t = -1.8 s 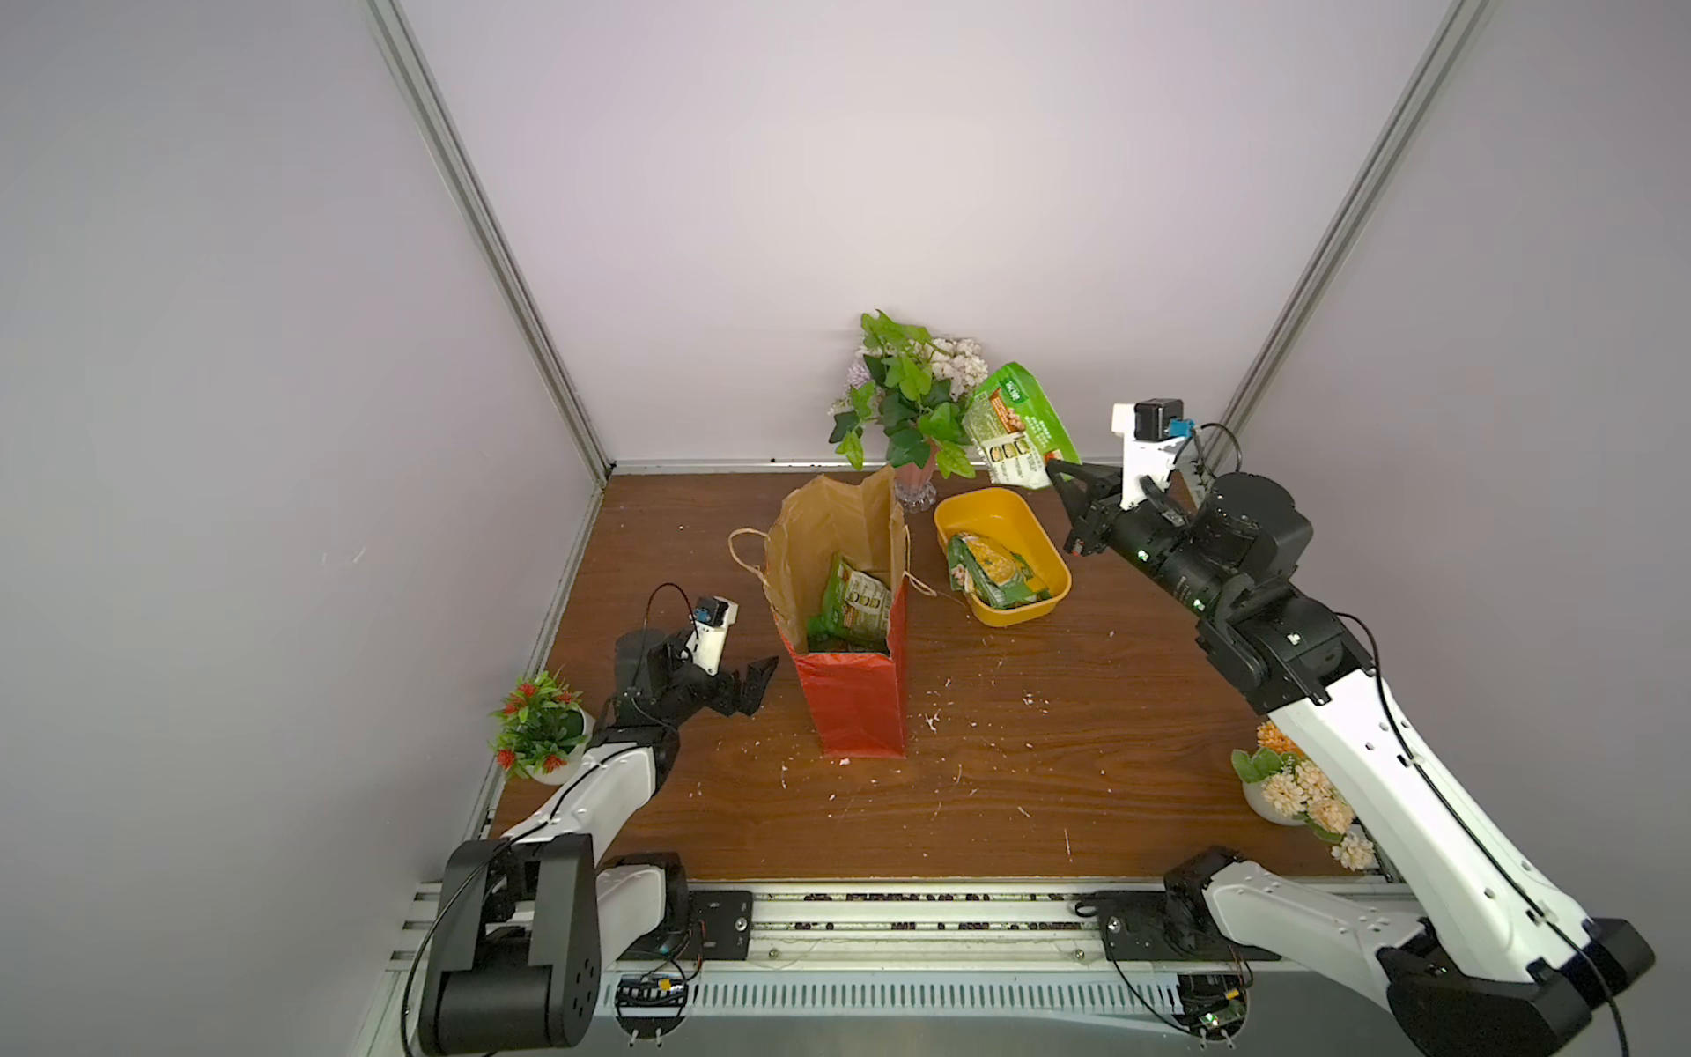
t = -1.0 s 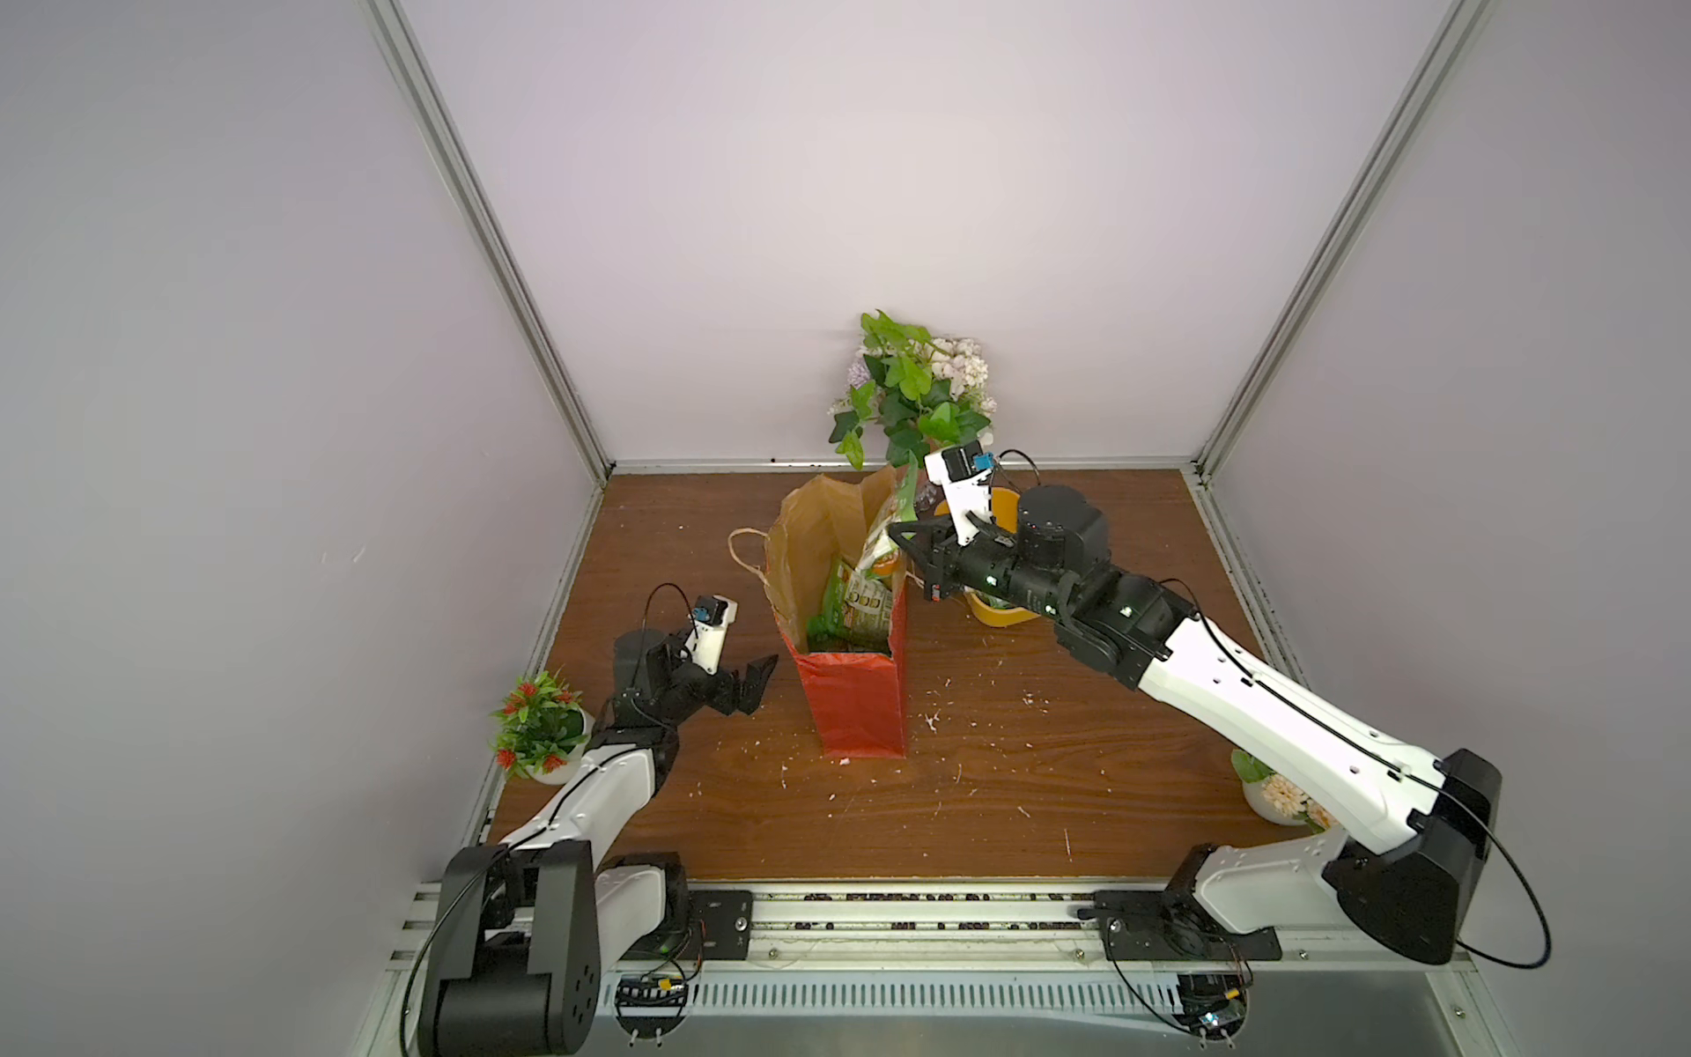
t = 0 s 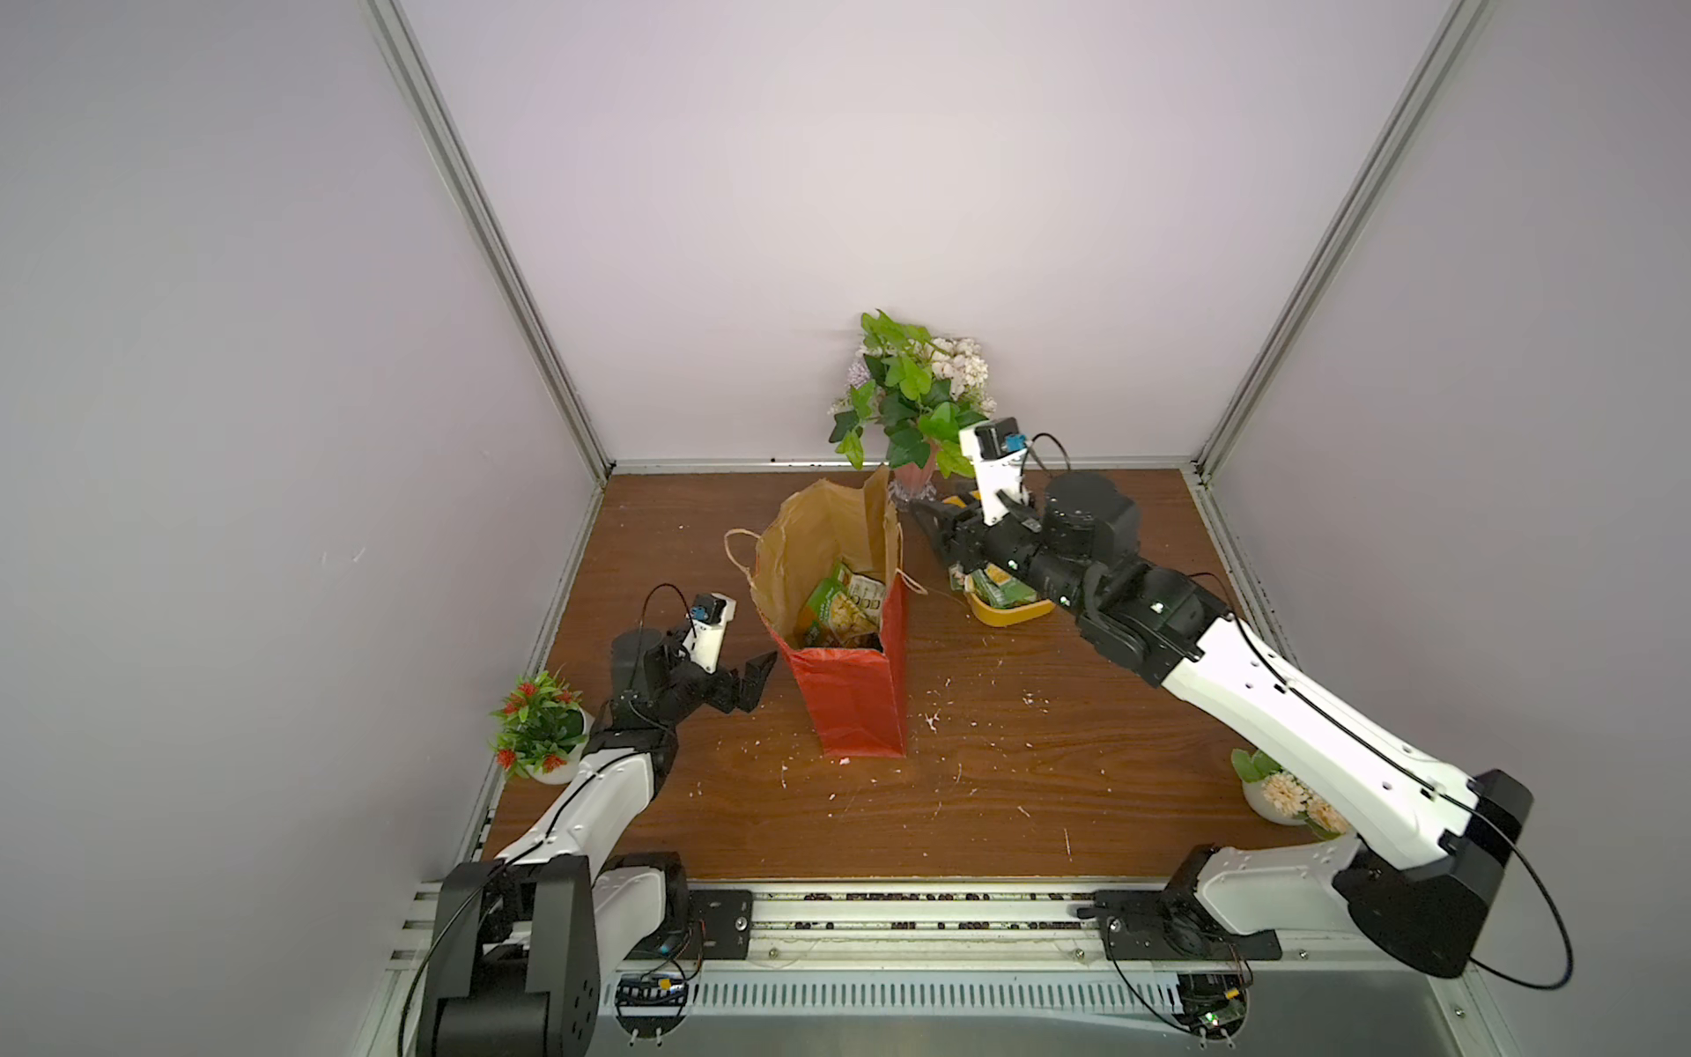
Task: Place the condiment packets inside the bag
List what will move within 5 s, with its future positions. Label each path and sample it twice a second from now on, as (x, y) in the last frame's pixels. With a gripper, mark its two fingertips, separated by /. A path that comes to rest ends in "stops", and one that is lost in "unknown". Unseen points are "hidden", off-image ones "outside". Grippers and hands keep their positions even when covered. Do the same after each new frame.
green and silver packet: (980, 571) (980, 571) (980, 571) (980, 571) (980, 571) (980, 571) (978, 567) (992, 558) (1016, 513) (988, 485) (909, 509)
robot's right gripper: (911, 500)/(948, 482) (984, 558)/(1027, 544) (959, 553)/(990, 542) (954, 539)/(977, 532) (974, 533)/(980, 532) (969, 540)/(991, 535) (972, 539)/(981, 537) (996, 529)/(996, 529) (1023, 495)/(1023, 495) (1002, 468)/(1002, 468) (870, 479)/(870, 479)

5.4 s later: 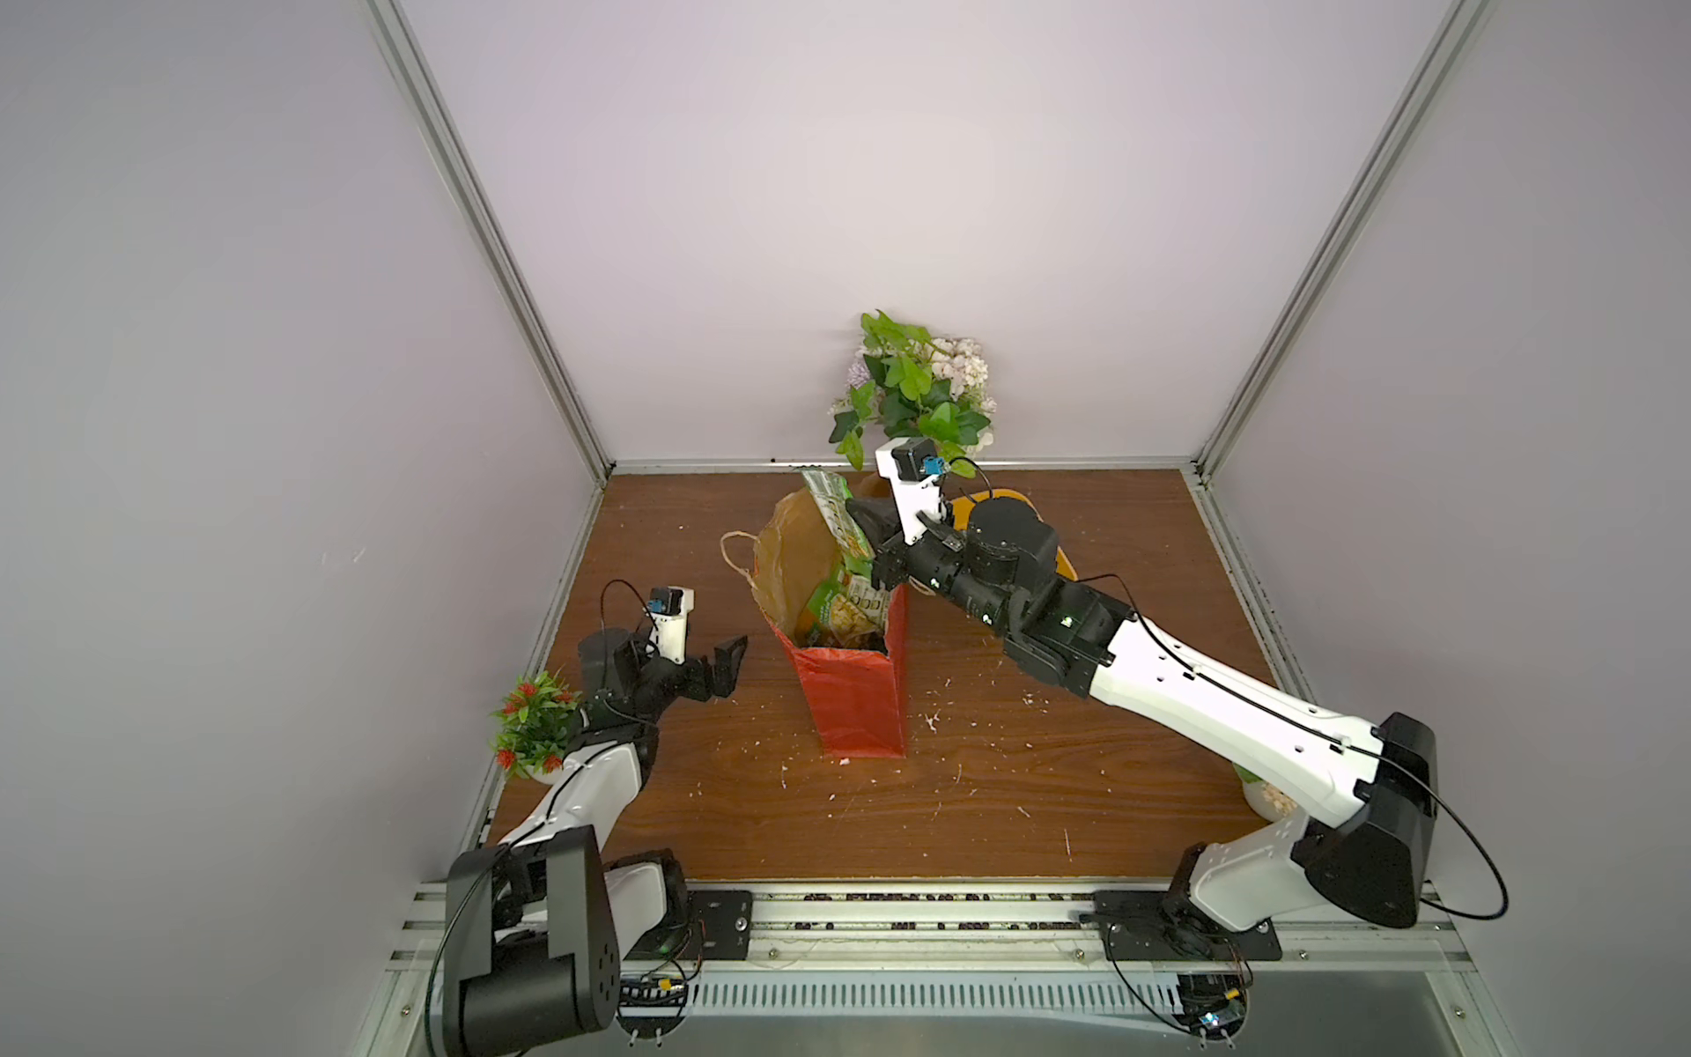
green and silver packet: (843, 531) (861, 616) (858, 627) stops
orange and green packet: hidden (996, 571) (994, 569) (992, 568) (991, 568) (991, 568) (991, 565) (993, 565) (1020, 522) (1040, 478) (945, 479)
robot's right gripper: (846, 500)/(846, 500) (919, 483)/(950, 470) (1003, 549)/(1040, 546) (978, 580)/(1009, 575) (974, 573)/(1000, 569) (983, 577)/(1006, 573) (990, 570)/(1008, 565) (1007, 560)/(1030, 554) (1025, 548)/(1025, 548) (1045, 490)/(1045, 490) (953, 496)/(953, 496)

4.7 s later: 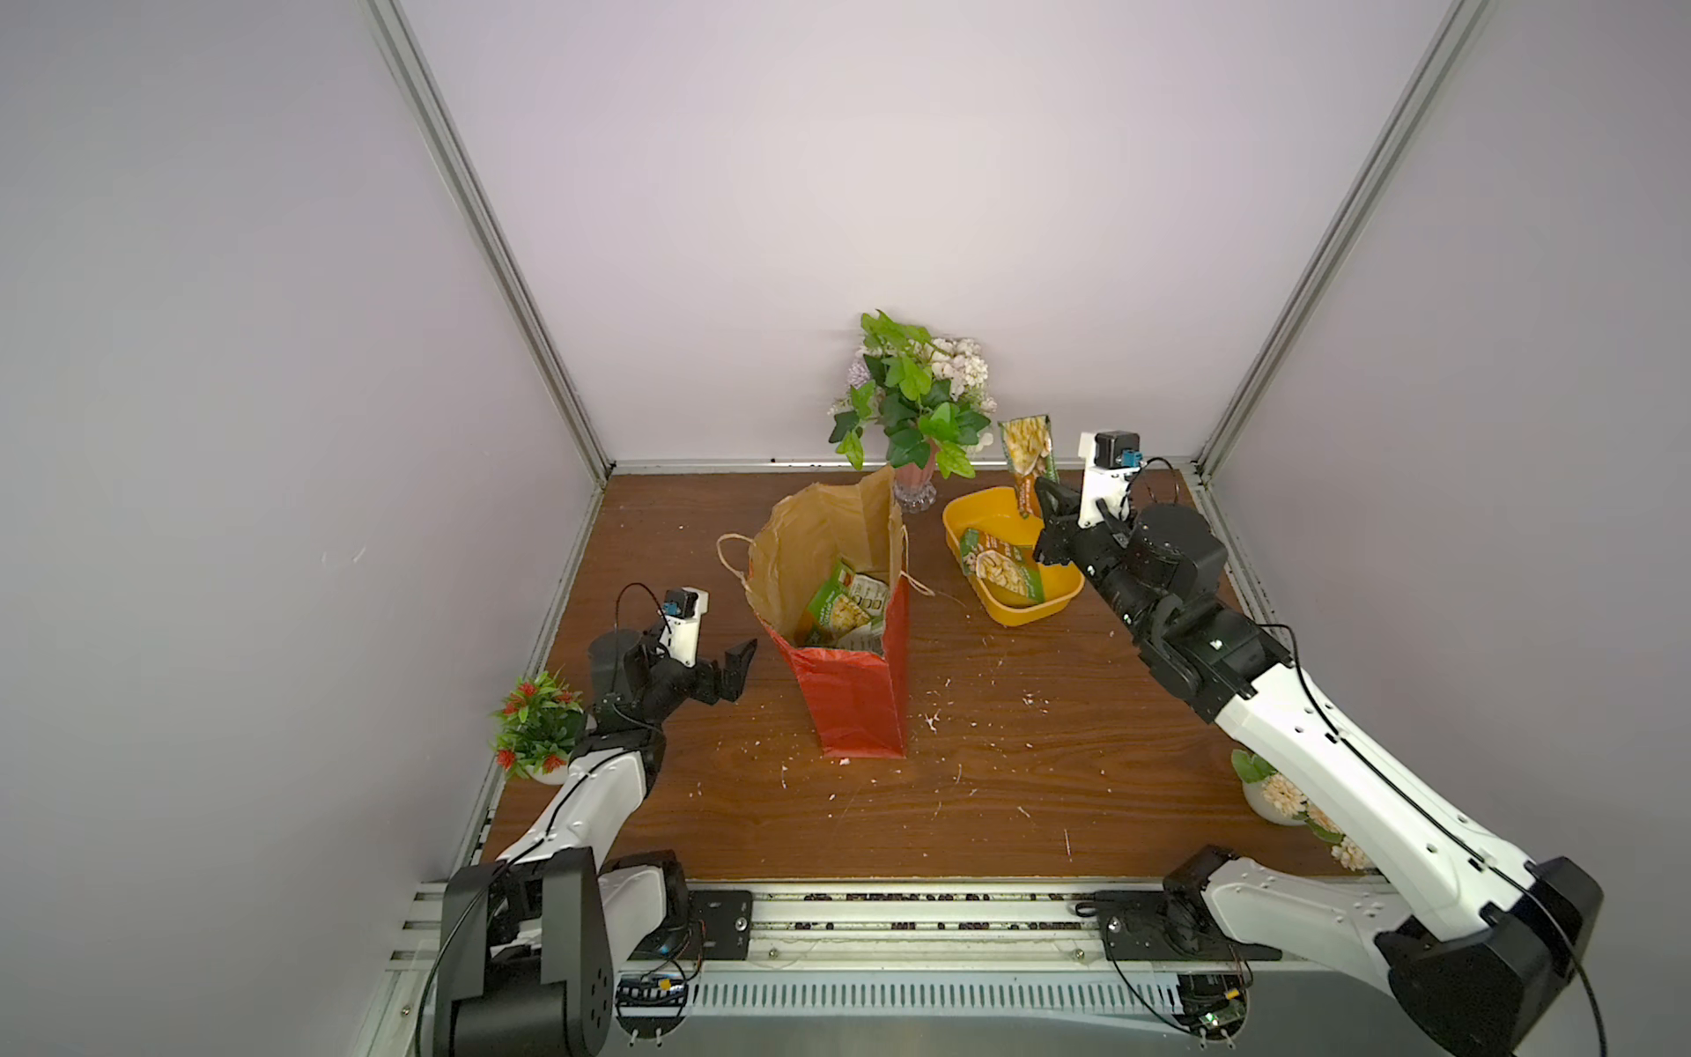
orange and green packet: (1028, 462) (889, 490) (849, 555) (832, 613) (811, 621) stops
robot's right gripper: (1035, 479)/(1035, 479) (909, 504)/(909, 504) (864, 523)/(890, 508) (996, 473)/(1036, 468) (968, 563)/(1007, 556) (959, 563)/(985, 558) (963, 560)/(975, 558) (979, 551)/(979, 551) (973, 538)/(1018, 534) (961, 532)/(1008, 534) (990, 543)/(1012, 547)

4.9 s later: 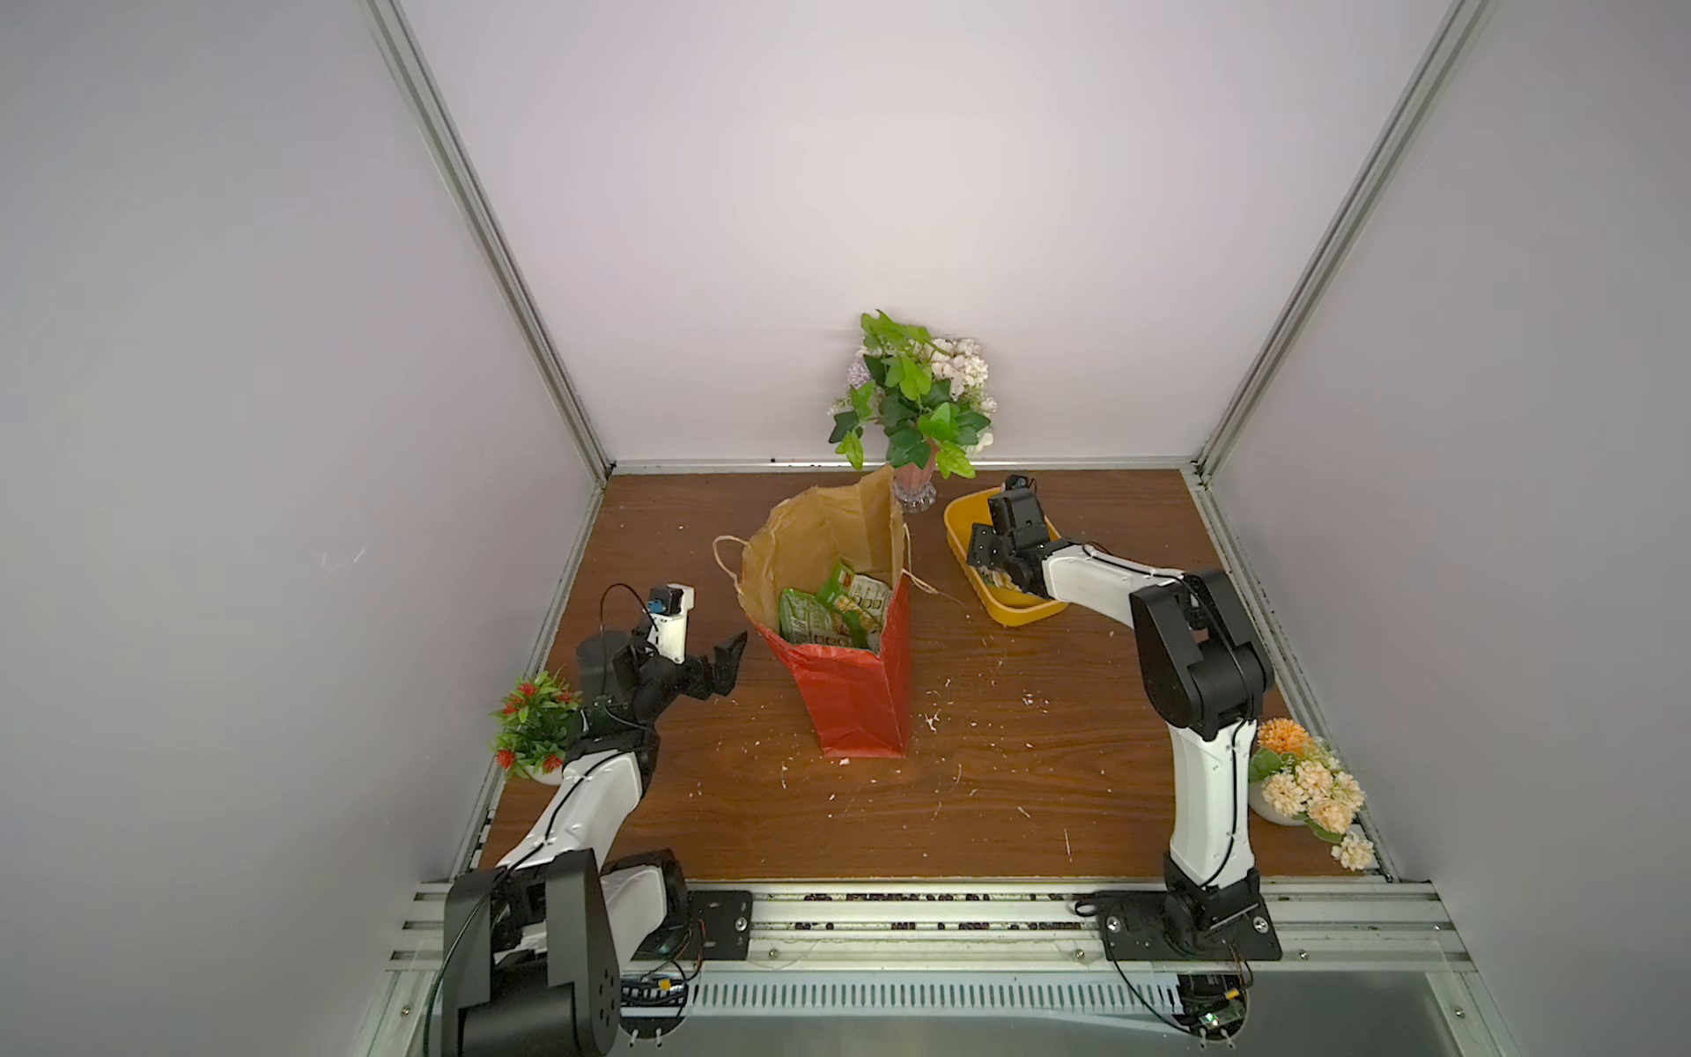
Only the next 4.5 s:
green and tan packet: (1004, 568) (1036, 576) (1050, 536) (972, 495) (851, 502) (816, 570) (837, 600) stops
yellow plastic tray: (1012, 555) (1044, 560) stops
robot's left gripper: (688, 619)/(744, 635) (687, 619)/(744, 635) (687, 619)/(744, 635) (684, 619)/(741, 634) (675, 624)/(733, 633) (669, 623)/(728, 630) (659, 622)/(721, 624) (661, 604)/(722, 600) (667, 629)/(733, 626) (657, 607)/(722, 600)
robot's right gripper: (979, 539)/(1011, 543) (1024, 548)/(1024, 548) (1041, 504)/(1041, 504) (974, 474)/(974, 474) (810, 488)/(810, 488) (780, 531)/(804, 514) (913, 504)/(976, 474) (1106, 617)/(1173, 626) (1117, 631)/(1184, 641) (1108, 605)/(1174, 612)

